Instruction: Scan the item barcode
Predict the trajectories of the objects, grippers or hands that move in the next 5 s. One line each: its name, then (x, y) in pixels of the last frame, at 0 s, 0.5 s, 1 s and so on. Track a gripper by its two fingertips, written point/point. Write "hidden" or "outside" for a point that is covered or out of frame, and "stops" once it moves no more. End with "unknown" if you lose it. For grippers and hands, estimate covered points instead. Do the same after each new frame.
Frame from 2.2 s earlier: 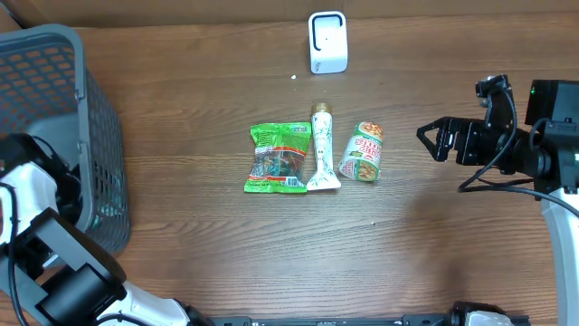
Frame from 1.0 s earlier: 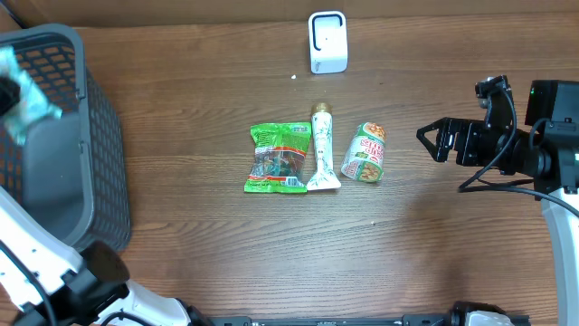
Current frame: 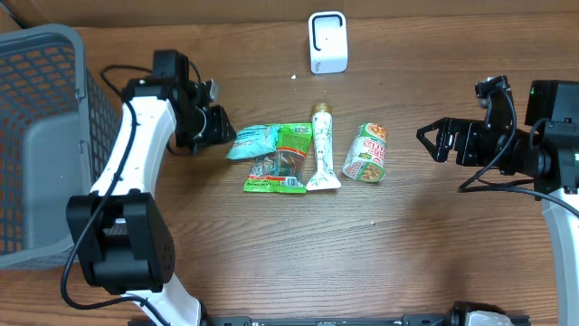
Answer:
instant noodle cup: (366, 154) (366, 154) (366, 154) (366, 154) (366, 154) (366, 154) (366, 154) (366, 154) (367, 154) (372, 152) (376, 143)
robot's left gripper: (216, 140)/(231, 137) (190, 170)/(207, 165) (152, 187)/(170, 179) (136, 193)/(155, 185) (138, 171)/(158, 163) (140, 111)/(168, 104) (118, 91)/(166, 82) stops
robot's right gripper: (419, 134)/(457, 135) (419, 134)/(458, 135) (419, 134)/(458, 135) (419, 134)/(457, 135) (419, 134)/(457, 135) (380, 111)/(418, 106) (363, 126)/(404, 135) (363, 141)/(401, 154) (354, 146)/(390, 158) (356, 149)/(384, 160) (371, 136)/(390, 144)

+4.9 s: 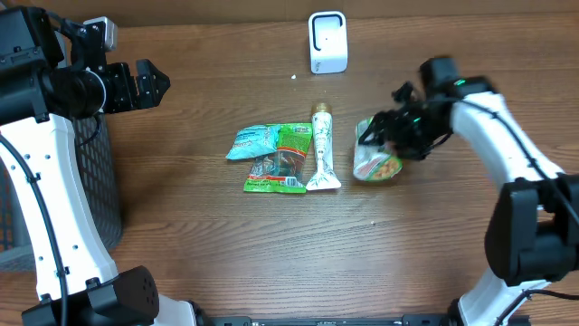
instant noodle cup: (376, 149) (374, 128) (365, 129) (356, 116) (339, 79) (339, 47) (348, 7) (342, 5) (339, 5) (341, 8) (345, 7)
robot's right gripper: (364, 142)/(387, 151) (373, 125)/(378, 133) (370, 120)/(374, 126) (349, 124)/(374, 118) (330, 81)/(352, 71) (335, 52)/(361, 37) (345, 23)/outside (335, 27)/outside (345, 17)/outside (342, 29)/(348, 2) (343, 20)/outside

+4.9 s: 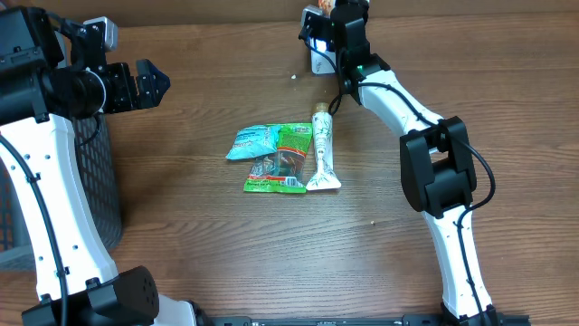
instant noodle cup: (343, 7) (359, 5) (498, 45) (499, 115) (500, 143) (501, 142) (502, 143) (501, 142) (500, 140) (498, 139) (503, 143)
white tube with gold cap: (323, 149) (323, 149) (323, 149) (323, 149) (323, 149) (323, 149) (323, 149) (324, 150) (327, 152) (332, 149) (336, 150)
robot's right gripper: (343, 21)/outside (349, 26)/(366, 0) (488, 48)/(522, 64) (495, 118)/(514, 142) (494, 129)/(518, 165) (466, 48)/(500, 75) (337, 110)/(358, 110) (317, 136)/(338, 135) (327, 150)/(331, 150) (326, 148)/(335, 149) (334, 117)/(367, 113)

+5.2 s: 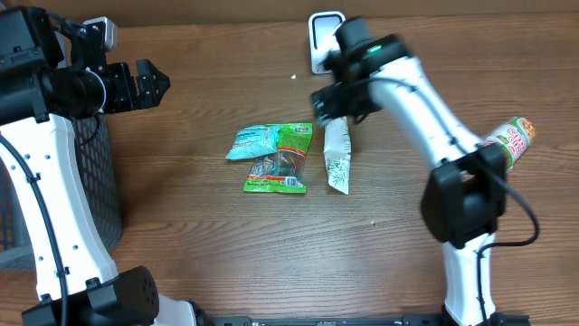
white tube with gold cap: (337, 150) (337, 150) (340, 150) (345, 150) (343, 159) (342, 164) (342, 166) (343, 165) (345, 165) (342, 140) (339, 114)
robot's right gripper: (317, 122)/(353, 111) (324, 146)/(362, 131) (332, 141)/(356, 131) (334, 140)/(360, 130) (339, 148)/(349, 144) (323, 138)/(330, 137) (318, 144)/(342, 148) (334, 150)/(361, 148) (342, 165)/(350, 164) (341, 155)/(342, 155) (336, 117)/(337, 117)

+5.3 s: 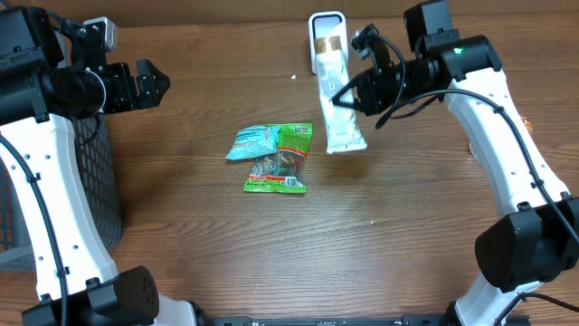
instant noodle cup: (501, 142) (501, 142) (501, 142) (501, 142) (501, 142) (501, 142) (501, 142) (501, 142) (501, 142) (508, 160) (508, 163)
white tube with gold cap: (337, 96) (346, 56) (354, 21) (354, 25) (353, 28) (349, 29) (345, 32) (422, 49) (481, 95) (495, 129) (496, 135)
robot's right gripper: (337, 99)/(337, 98) (340, 35)/(341, 34) (353, 17)/(354, 15) (353, 23)/(353, 22) (359, 35)/(359, 34) (362, 28)/(363, 27) (350, 36)/(351, 35) (426, 31)/(428, 31) (487, 99)/(488, 100) (491, 94)/(500, 114) (436, 73)/(456, 93)

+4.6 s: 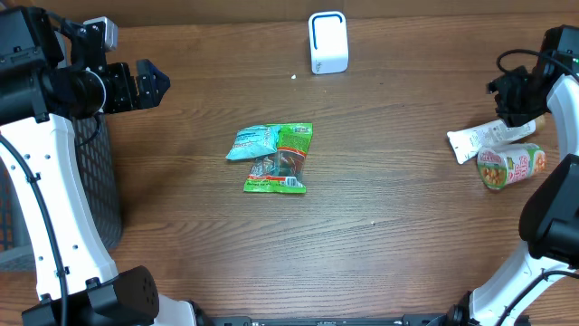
green snack bag: (279, 158) (279, 158) (279, 158) (279, 158) (294, 166) (305, 170) (305, 170) (305, 170) (305, 166) (304, 169) (302, 179)
robot's right gripper: (489, 94)/(499, 113) (403, 77)/(427, 95) (304, 127)/(333, 135) (291, 142)/(314, 147) (317, 164)/(317, 164) (329, 161)/(357, 157) (310, 156)/(329, 132) (317, 158)/(318, 157) (323, 158)/(330, 160) (306, 156)/(328, 151) (312, 166)/(313, 166)

